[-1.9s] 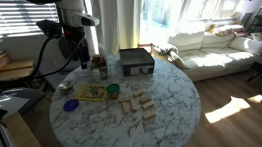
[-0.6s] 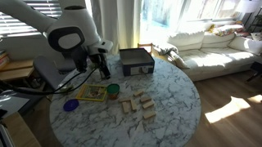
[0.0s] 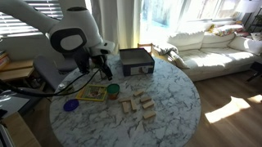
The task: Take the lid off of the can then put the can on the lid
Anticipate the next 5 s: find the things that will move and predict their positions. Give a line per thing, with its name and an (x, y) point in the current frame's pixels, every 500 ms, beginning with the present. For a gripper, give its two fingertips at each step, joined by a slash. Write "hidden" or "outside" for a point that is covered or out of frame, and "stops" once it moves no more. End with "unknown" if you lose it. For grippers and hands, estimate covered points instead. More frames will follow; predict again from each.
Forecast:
green plastic lid: (113, 88) (113, 88) (113, 88) (113, 88) (113, 88) (116, 88) (117, 94) (114, 102) (108, 108) stops
gripper: (111, 80)/(104, 72) (114, 88)/(106, 81) (119, 95)/(111, 87) (120, 96)/(116, 91) (117, 93)/(117, 93) (118, 94)/(118, 94) (126, 97)/(126, 97) (118, 106)/(118, 106) (113, 110)/(112, 109) (114, 103)/(109, 98) (112, 98)/(107, 89)

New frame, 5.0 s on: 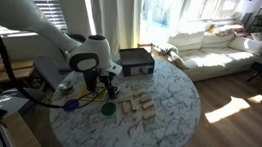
orange-labelled can: (113, 92) (113, 92) (113, 92) (113, 92) (115, 90) (116, 92) (113, 99) (112, 102) (110, 106) stops
gripper: (112, 98)/(107, 89) (112, 97)/(111, 90) (112, 98)/(111, 91) (112, 96)/(112, 92) (115, 93)/(115, 91) (119, 94)/(119, 92) (115, 101)/(114, 100) (113, 105)/(112, 103) (114, 106)/(112, 105) stops

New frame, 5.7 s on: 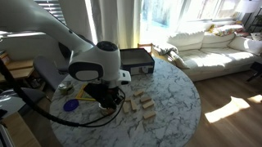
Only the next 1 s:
gripper: (116, 106)/(110, 102) (118, 91)/(105, 84) (108, 87)/(95, 78)

